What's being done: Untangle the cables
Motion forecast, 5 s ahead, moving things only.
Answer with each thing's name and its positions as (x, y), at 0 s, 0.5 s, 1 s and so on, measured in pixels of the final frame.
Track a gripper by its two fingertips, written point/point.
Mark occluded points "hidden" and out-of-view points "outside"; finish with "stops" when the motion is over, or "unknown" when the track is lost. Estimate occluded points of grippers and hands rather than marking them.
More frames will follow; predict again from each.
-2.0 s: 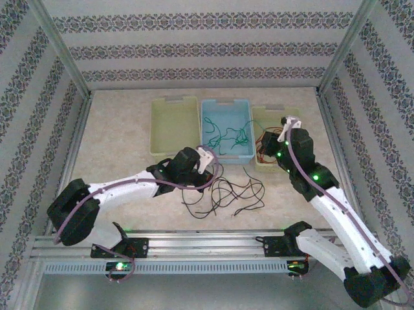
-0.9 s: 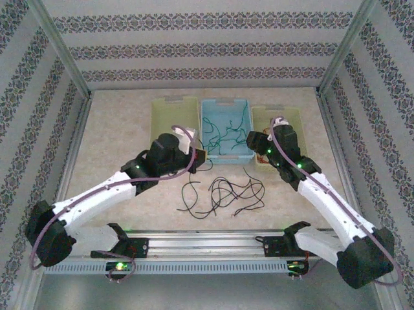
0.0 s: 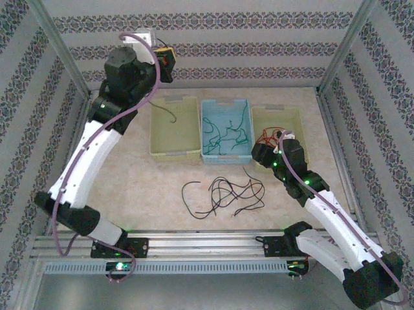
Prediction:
black cable: (158, 87) (160, 126) (166, 130) stops
black cable: (202, 197) (202, 197) (202, 197) (202, 197) (202, 197) (199, 198) (206, 165) (199, 119) (185, 103) (185, 114) (184, 125)
robot's left gripper: (170, 51)/(170, 51) (173, 101)/(173, 101) (172, 122)/(184, 119) (175, 151)/(197, 155) (170, 192)/(189, 197) (176, 193)/(176, 193) (191, 140)/(191, 140) (182, 88)/(182, 88) (167, 72)/(167, 72) (178, 115)/(179, 115) (167, 99)/(188, 99)
robot's right gripper: (256, 146)/(267, 150) (255, 149)/(267, 153) (254, 151)/(266, 154) (252, 155)/(264, 158) (251, 158)/(263, 160) (252, 158)/(263, 160) (252, 157)/(263, 160) (252, 157)/(263, 160) (251, 158)/(262, 160) stops

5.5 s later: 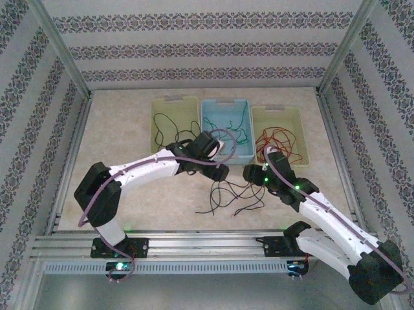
black cable: (226, 193) (230, 185) (223, 169) (200, 140) (185, 124) (182, 127) stops
black cable: (237, 189) (238, 188) (238, 187) (237, 186) (236, 186) (236, 186) (236, 186) (236, 185) (234, 181) (228, 164) (216, 137)
robot's left gripper: (205, 162)/(223, 172) (202, 164)/(221, 171) (186, 158)/(207, 161) (155, 158)/(177, 151) (145, 161)/(167, 152) (181, 164)/(201, 166) (210, 171)/(222, 177) (210, 175)/(217, 179) (213, 179)/(213, 179) (215, 157)/(215, 157) (193, 115)/(193, 115)
robot's right gripper: (246, 170)/(257, 172) (250, 182)/(250, 182) (245, 135)/(245, 135) (212, 100)/(212, 100) (176, 104)/(182, 103) (216, 119)/(230, 119) (248, 149)/(261, 152) (251, 149)/(264, 152) stops

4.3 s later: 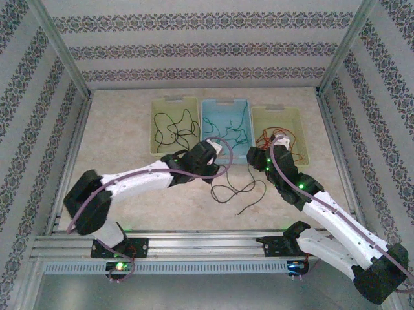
black cable: (232, 176) (222, 147) (195, 134) (174, 132) stops
black cable: (239, 194) (238, 191) (238, 191) (238, 191) (238, 191) (238, 191) (236, 178) (218, 148) (188, 119) (181, 128) (181, 129)
robot's left gripper: (213, 168)/(213, 168) (210, 135)/(210, 135) (163, 97)/(163, 97) (161, 113)/(182, 113) (214, 167)/(229, 183) (220, 183)/(231, 196) (229, 189)/(229, 189) (209, 129)/(209, 129) (174, 117)/(174, 117) (157, 114)/(180, 113) (101, 150)/(126, 143)
robot's right gripper: (252, 149)/(265, 153) (252, 149)/(265, 153) (253, 150)/(265, 153) (253, 150)/(265, 153) (263, 148)/(275, 153) (262, 151)/(274, 156) (263, 151)/(275, 156) (263, 151)/(274, 156) (260, 152)/(271, 158) (262, 151)/(277, 157) (279, 154)/(303, 158)

